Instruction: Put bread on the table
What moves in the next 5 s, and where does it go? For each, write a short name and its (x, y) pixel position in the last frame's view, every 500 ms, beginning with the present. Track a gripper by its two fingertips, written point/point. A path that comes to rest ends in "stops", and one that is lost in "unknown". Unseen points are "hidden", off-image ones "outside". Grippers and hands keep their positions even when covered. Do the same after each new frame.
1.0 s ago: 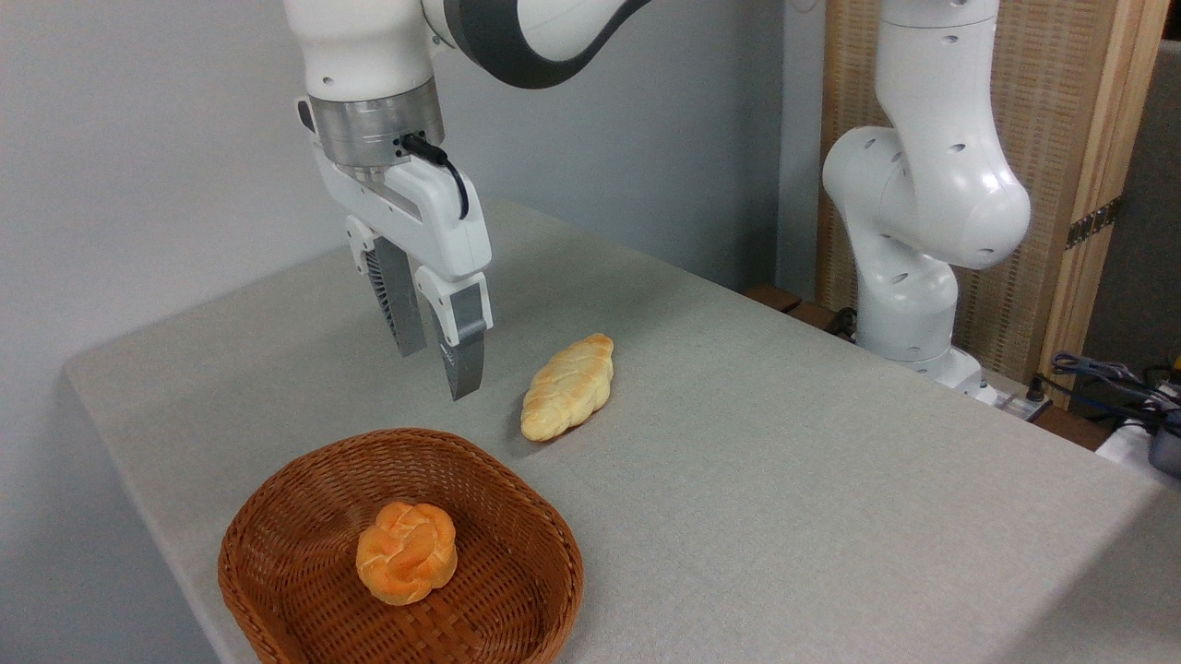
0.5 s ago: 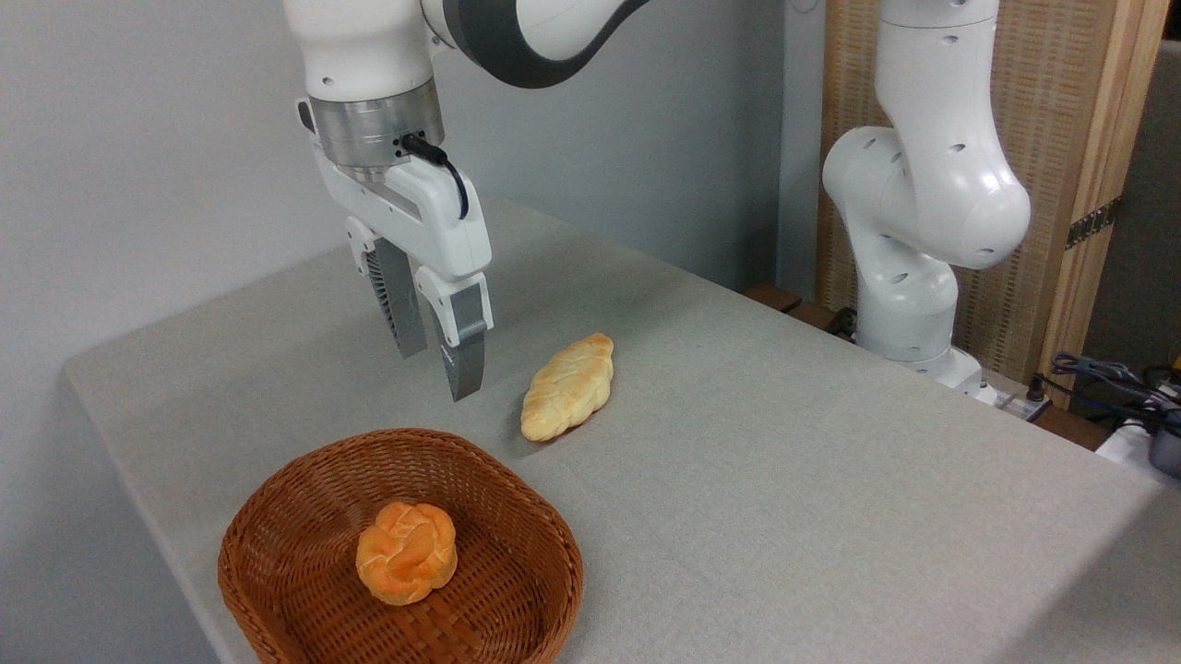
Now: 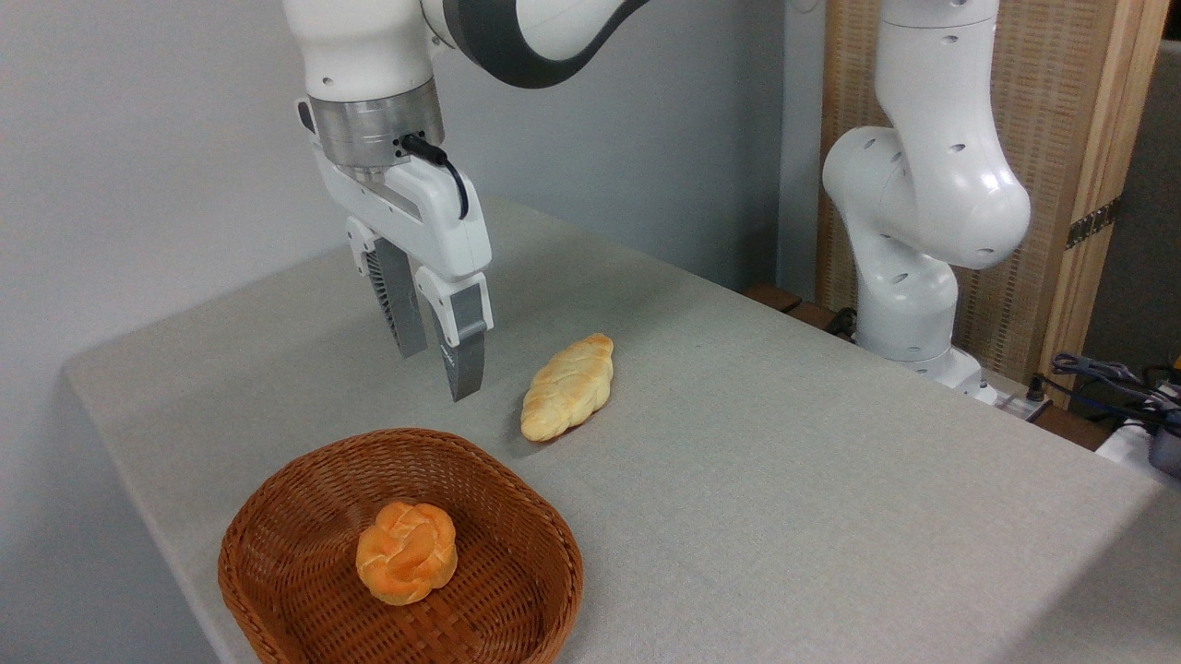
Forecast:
round orange bread roll: (406, 552) (406, 552) (406, 552) (406, 552) (399, 544) (387, 531) (384, 527) (384, 524) (373, 513) (402, 444) (511, 424)
robot gripper: (411, 350)/(463, 393) (411, 350)/(463, 393) (392, 370)/(445, 414) (392, 442)/(447, 489) (390, 497)/(446, 546) (379, 518)/(433, 567) (376, 529)/(421, 570) (375, 522)/(411, 559) (362, 502)/(389, 535) (389, 433)/(421, 467) (507, 417)/(541, 448)

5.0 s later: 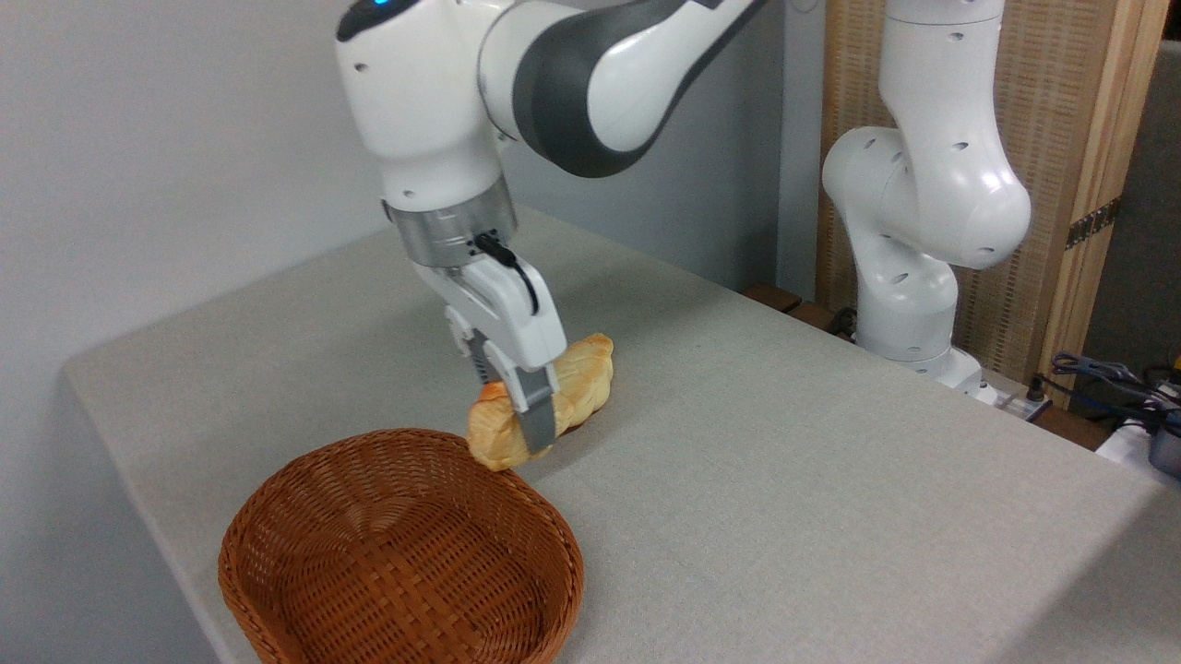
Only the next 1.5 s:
round orange bread roll: (511, 424) (562, 443) (574, 454) (585, 457)
robot gripper: (507, 417)/(541, 448) (554, 428)/(587, 459) (531, 412)/(570, 449) (493, 386)/(539, 432)

